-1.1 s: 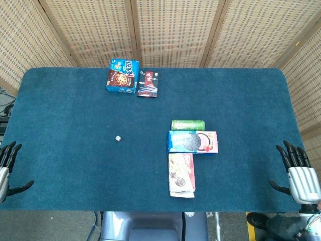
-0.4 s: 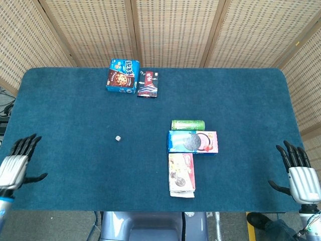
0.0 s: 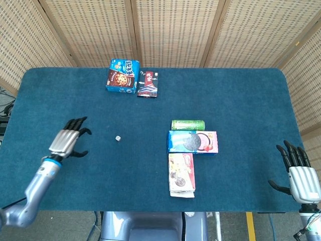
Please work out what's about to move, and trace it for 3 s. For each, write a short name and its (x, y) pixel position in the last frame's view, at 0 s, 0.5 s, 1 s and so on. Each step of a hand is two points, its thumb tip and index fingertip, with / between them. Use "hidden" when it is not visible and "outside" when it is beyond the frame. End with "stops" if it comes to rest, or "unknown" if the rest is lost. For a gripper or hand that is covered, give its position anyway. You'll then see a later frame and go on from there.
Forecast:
small white die: (118, 139) (118, 139) (118, 139) (116, 138) (117, 128) (118, 125) (102, 142)
left robot hand: (88, 152)/(91, 134) (109, 144)/(112, 132) (116, 142)/(118, 132) (117, 140)/(117, 135) (117, 131)/(117, 125) (115, 124)/(117, 107) (110, 126)/(111, 95)

